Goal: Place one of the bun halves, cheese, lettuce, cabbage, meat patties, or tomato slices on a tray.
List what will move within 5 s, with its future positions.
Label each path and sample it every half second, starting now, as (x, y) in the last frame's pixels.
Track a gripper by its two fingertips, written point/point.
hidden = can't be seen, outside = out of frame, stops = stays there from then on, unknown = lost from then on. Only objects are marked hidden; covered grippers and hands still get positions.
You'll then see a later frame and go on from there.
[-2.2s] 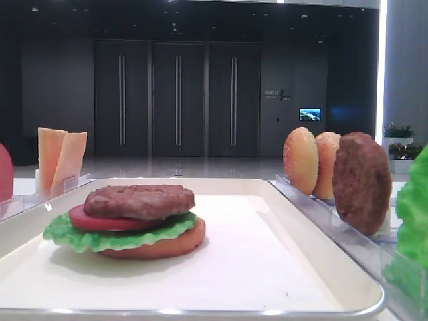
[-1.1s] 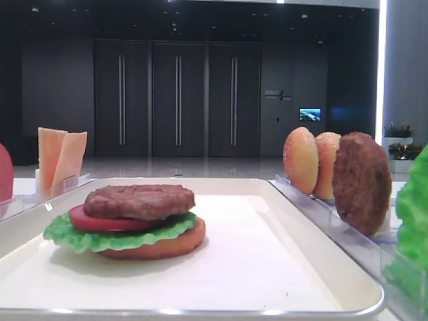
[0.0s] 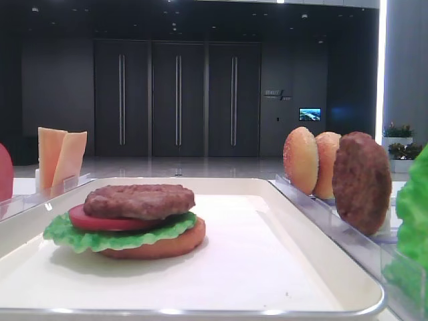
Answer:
orange cheese slice: (69, 164) (69, 164) (69, 164) (69, 164) (69, 164) (68, 160) (76, 120) (57, 88) (61, 84) (117, 101) (135, 143)
robot's left gripper: outside outside outside/(4, 103) (50, 106)/(78, 104) (64, 117)/(90, 114) (74, 150)/(81, 149) (82, 83)/(84, 83) (91, 65)/(94, 65) (15, 67)/(18, 66) (136, 71)/(138, 69) (131, 113)/(133, 110)

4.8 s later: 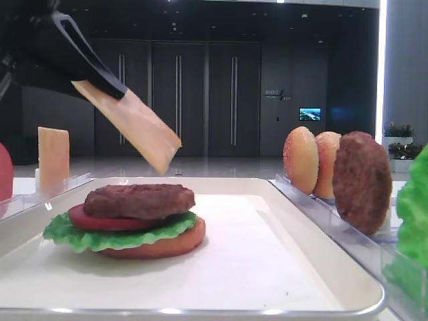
orange cheese slice: (130, 124) (142, 171) (145, 149) (127, 156) (117, 166) (113, 182) (111, 188) stops
robot's left gripper: (126, 99)/(128, 97) (136, 148)/(138, 146) (134, 124)/(135, 122) (121, 130)/(122, 127) (107, 152)/(113, 143) (66, 165)/(102, 114) (32, 91)/(73, 66) outside outside stops

